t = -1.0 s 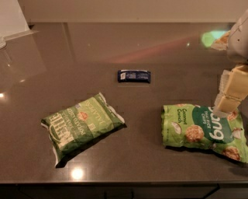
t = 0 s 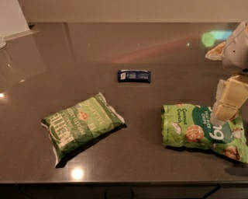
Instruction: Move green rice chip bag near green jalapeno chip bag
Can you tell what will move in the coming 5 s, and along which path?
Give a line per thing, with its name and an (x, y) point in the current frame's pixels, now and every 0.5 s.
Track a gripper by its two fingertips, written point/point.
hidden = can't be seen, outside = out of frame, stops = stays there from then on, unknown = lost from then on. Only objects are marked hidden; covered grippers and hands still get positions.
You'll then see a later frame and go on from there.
light green rice chip bag: (205, 130) (205, 130) (205, 130) (205, 130) (204, 128) (204, 126) (198, 120) (186, 113) (166, 106) (146, 105) (138, 105)
robot gripper: (206, 56)/(215, 123) (204, 70)/(215, 136) (203, 81)/(214, 145) (201, 89)/(211, 149) (197, 94)/(204, 143) (192, 98)/(197, 137) (187, 96)/(189, 126) (177, 91)/(178, 114) (158, 85)/(159, 107) (139, 84)/(140, 105) (130, 84)/(132, 106)

